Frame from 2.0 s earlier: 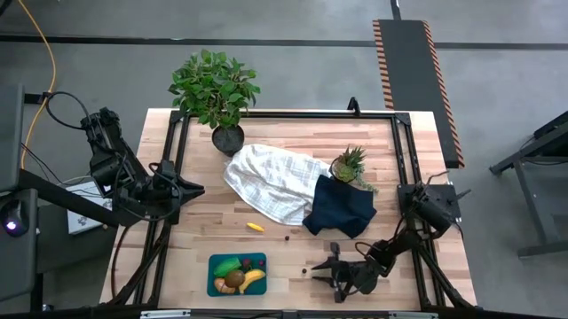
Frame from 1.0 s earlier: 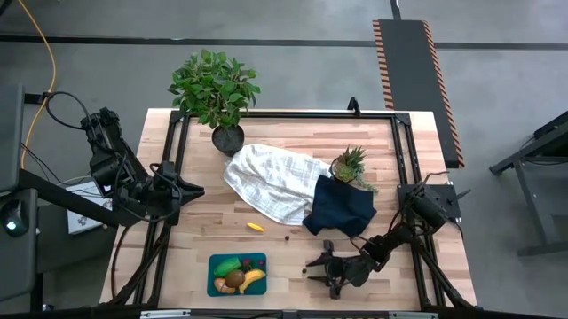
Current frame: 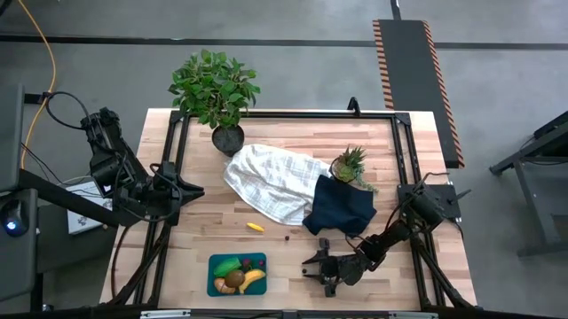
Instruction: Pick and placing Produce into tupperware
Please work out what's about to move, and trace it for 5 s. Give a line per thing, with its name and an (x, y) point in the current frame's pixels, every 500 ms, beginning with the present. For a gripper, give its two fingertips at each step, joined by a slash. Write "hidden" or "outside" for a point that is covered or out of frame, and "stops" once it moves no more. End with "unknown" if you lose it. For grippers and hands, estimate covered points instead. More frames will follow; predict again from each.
dark brown grape: (304, 271) (304, 269) (303, 269) (298, 272) (283, 277) (267, 276) (258, 272) (253, 270) stops
robot's left gripper: (204, 191)/(205, 193) (204, 192)/(204, 195) (204, 192)/(204, 195) (204, 192)/(204, 195) (204, 193)/(204, 196) (203, 196)/(203, 199) (202, 199)/(203, 202) stops
robot's right gripper: (303, 275)/(302, 264) (302, 272)/(302, 267) (302, 272)/(301, 269) (299, 273)/(298, 271) (281, 281)/(281, 279) (266, 279)/(265, 276) (256, 276)/(256, 273) (254, 270)/(253, 268) (253, 269)/(252, 266) (254, 270)/(252, 265) (255, 257)/(254, 252)

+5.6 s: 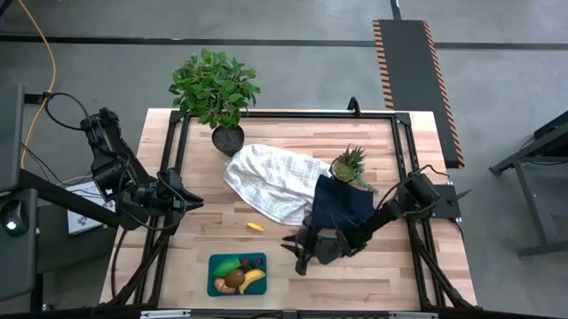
robot's right gripper: (279, 244)/(281, 239) (292, 246)/(294, 242) (294, 246)/(297, 240) (294, 245)/(298, 238) (292, 243)/(295, 236) (289, 242)/(292, 236) (287, 243)/(290, 236) stops

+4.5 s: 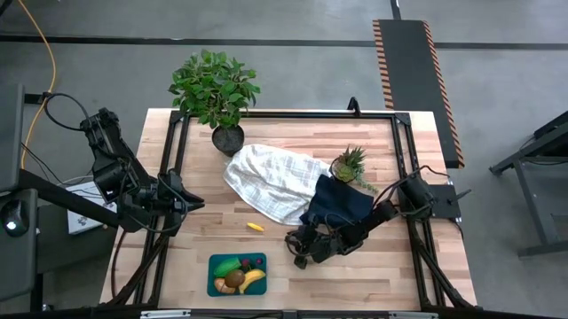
dark red grape: (287, 238) (287, 238) (277, 250) (266, 261) (255, 271) (256, 271) (254, 267) stops
robot's left gripper: (204, 202)/(204, 205) (204, 202)/(204, 205) (204, 202)/(204, 205) (204, 202)/(204, 205) (204, 202)/(204, 205) (204, 202)/(204, 205) (206, 204)/(206, 208) (207, 204)/(207, 207) (205, 208)/(206, 212) (213, 219)/(213, 222) (239, 215)/(239, 218)
robot's right gripper: (285, 240)/(286, 235) (285, 239)/(286, 237) (278, 245)/(279, 242) (264, 264)/(264, 261) (255, 274)/(254, 271) (255, 273)/(255, 270) (256, 268)/(255, 265) (256, 267)/(255, 262) (244, 260)/(244, 254) (261, 227)/(259, 221) (307, 207)/(306, 200)

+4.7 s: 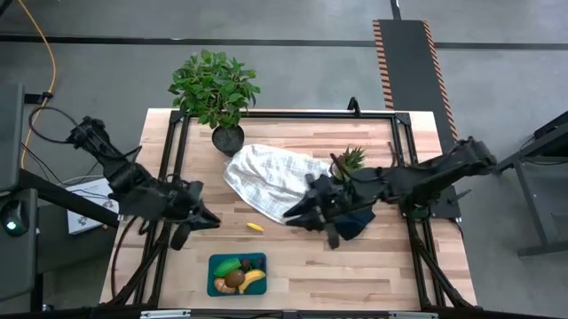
robot's left gripper: (220, 223)/(219, 226) (247, 213)/(246, 217) (257, 202)/(256, 206) (256, 192)/(255, 198) (254, 196)/(252, 206) (252, 212)/(248, 222) (257, 221)/(253, 231) stops
robot's right gripper: (282, 223)/(280, 216) (315, 201)/(315, 195) (320, 190)/(321, 185) (330, 192)/(331, 189) stops

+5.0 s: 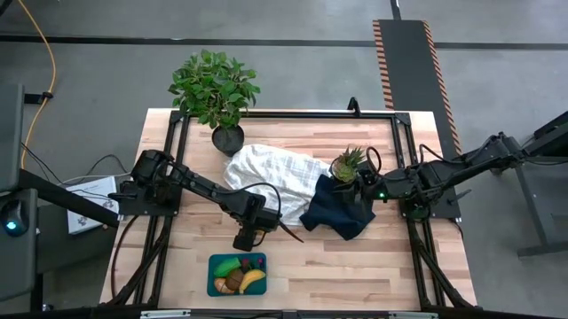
small yellow pepper: (256, 227) hidden hidden (256, 227) (257, 228) hidden hidden hidden (262, 214) (252, 210) (243, 206)
robot's left gripper: (255, 223)/(252, 233) (252, 222)/(249, 232) (252, 222)/(249, 232) (252, 224)/(250, 229) (252, 226)/(251, 229) (260, 222)/(259, 224) (264, 219)/(263, 222) (260, 217)/(259, 220) (256, 214)/(256, 217) (254, 210)/(253, 213) (239, 205)/(238, 208)

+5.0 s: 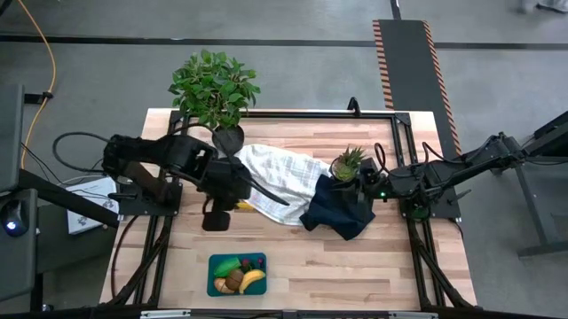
small yellow pepper: (243, 206) (236, 219) (228, 233) (223, 246) (228, 257) (234, 266) (240, 275) (245, 280) (249, 278) (254, 280) (255, 285)
robot's left gripper: (239, 205)/(238, 208) (216, 217)/(215, 220) (215, 236)/(214, 239) (218, 244)/(217, 247) (221, 254)/(221, 258) (227, 266)/(227, 269) (233, 273)/(232, 276) (240, 274)/(240, 277) (245, 274)/(245, 278) (246, 271)/(246, 279) (259, 251)/(259, 261)
robot's right gripper: (329, 192)/(330, 188) (329, 188)/(330, 184) (329, 190)/(329, 187) (354, 192)/(353, 189) (363, 203)/(363, 202) (364, 203)/(363, 203) stops

